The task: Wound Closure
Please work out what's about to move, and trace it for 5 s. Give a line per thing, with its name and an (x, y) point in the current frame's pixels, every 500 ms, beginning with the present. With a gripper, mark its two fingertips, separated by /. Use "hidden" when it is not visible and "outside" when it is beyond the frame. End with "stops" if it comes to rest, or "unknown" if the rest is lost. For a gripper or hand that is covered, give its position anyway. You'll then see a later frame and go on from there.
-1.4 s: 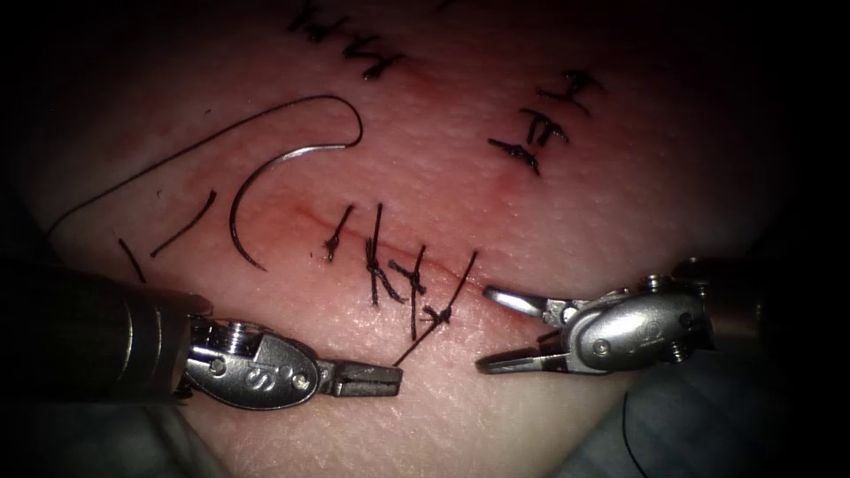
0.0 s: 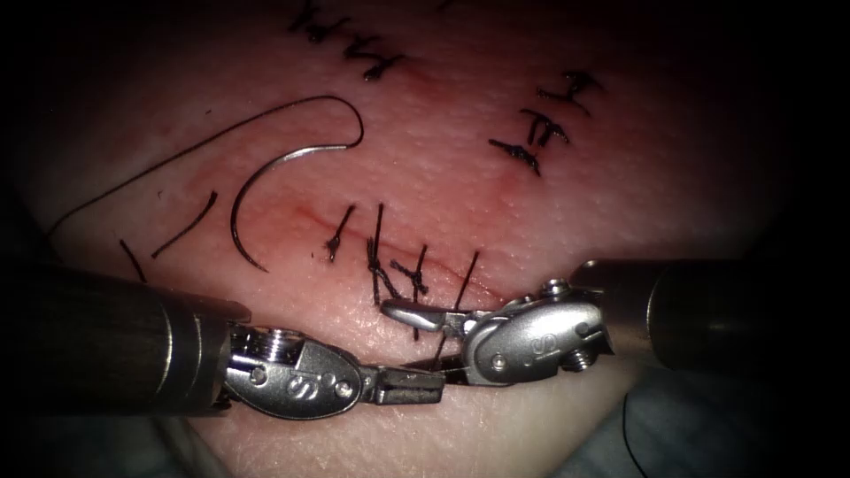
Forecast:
short black suture tail: (438, 366) (435, 371) (434, 379) (430, 385) (414, 382) (389, 376) (334, 362) (314, 360) (279, 362) (281, 359) (283, 356)
left gripper: (445, 378)/(442, 397) (448, 385)/(446, 402) (451, 392)/(449, 409) (447, 398)/(444, 415) (432, 400)/(428, 417) (406, 395)/(403, 412) (350, 369)/(349, 395) (328, 359)/(331, 429) (279, 347)/(285, 428) (286, 293)/(288, 383) (292, 240)/(292, 338)
right gripper: (381, 307)/(392, 369) (363, 306)/(374, 368) (350, 314)/(357, 356) (375, 317)/(372, 340) (441, 294)/(432, 344) (509, 274)/(493, 347) (565, 271)/(544, 342) (557, 275)/(537, 344) (553, 273)/(533, 343) (548, 253)/(530, 326) (543, 232)/(527, 310)

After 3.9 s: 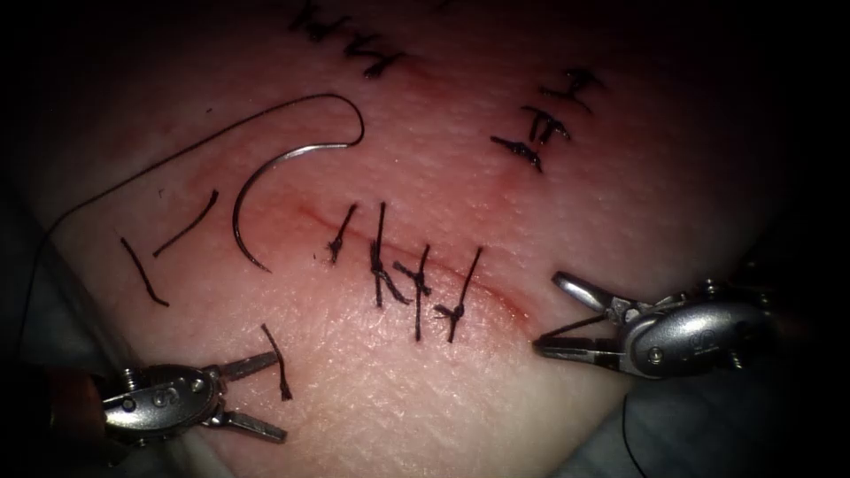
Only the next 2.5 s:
left gripper: (278, 357)/(284, 437) (284, 304)/(288, 392) (291, 251)/(291, 347) (297, 198)/(295, 303) (300, 199)/(299, 289) (301, 200)/(301, 280)
right gripper: (554, 278)/(534, 347) (549, 257)/(531, 330) (544, 236)/(528, 313) (539, 215)/(525, 296) (538, 211)/(523, 293) (537, 208)/(522, 291)

